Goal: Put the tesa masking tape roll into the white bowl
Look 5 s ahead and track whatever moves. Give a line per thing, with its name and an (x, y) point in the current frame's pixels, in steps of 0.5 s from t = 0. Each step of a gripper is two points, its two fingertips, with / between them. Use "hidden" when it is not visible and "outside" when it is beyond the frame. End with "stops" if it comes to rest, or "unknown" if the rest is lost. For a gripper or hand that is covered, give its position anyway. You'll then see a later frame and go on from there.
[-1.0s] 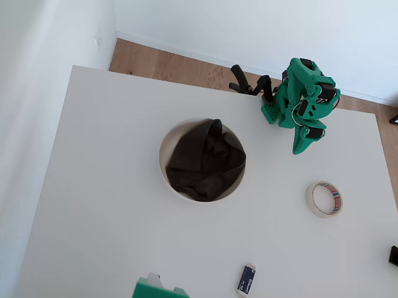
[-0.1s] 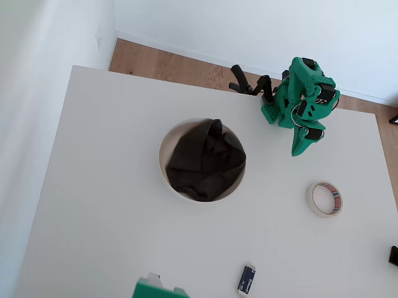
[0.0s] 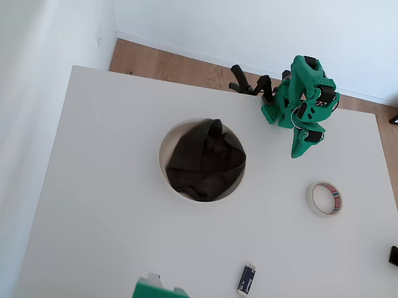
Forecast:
tesa masking tape roll: (324, 199) (324, 199) (324, 199) (324, 199) (324, 199) (324, 199) (324, 198) (323, 197) (324, 195) (326, 192) (336, 191)
gripper: (293, 158)/(293, 158) (307, 180)/(307, 180) (327, 190)/(334, 201) (319, 181)/(324, 192) (316, 181)/(320, 192) (318, 182)/(321, 192) (318, 180)/(321, 189) (317, 178)/(319, 183) (318, 176)/(319, 180) (318, 176)/(319, 178) (327, 175)/(328, 177)

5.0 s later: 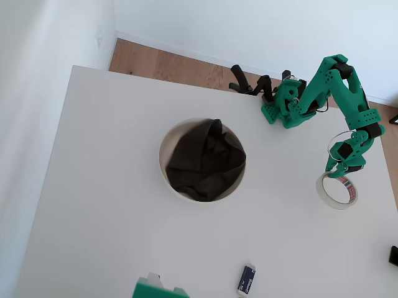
tesa masking tape roll: (336, 191) (318, 173) (236, 155) (200, 151) (193, 156) (186, 161) (183, 163) stops
gripper: (327, 175)/(328, 177) (308, 164)/(309, 165) (237, 142)/(237, 141) (201, 150)/(200, 150) (200, 151)/(197, 151) (208, 153)/(208, 153) (282, 157)/(282, 157) (309, 143)/(309, 143) (298, 149)/(298, 149) (292, 150)/(292, 150) (293, 150)/(293, 150)

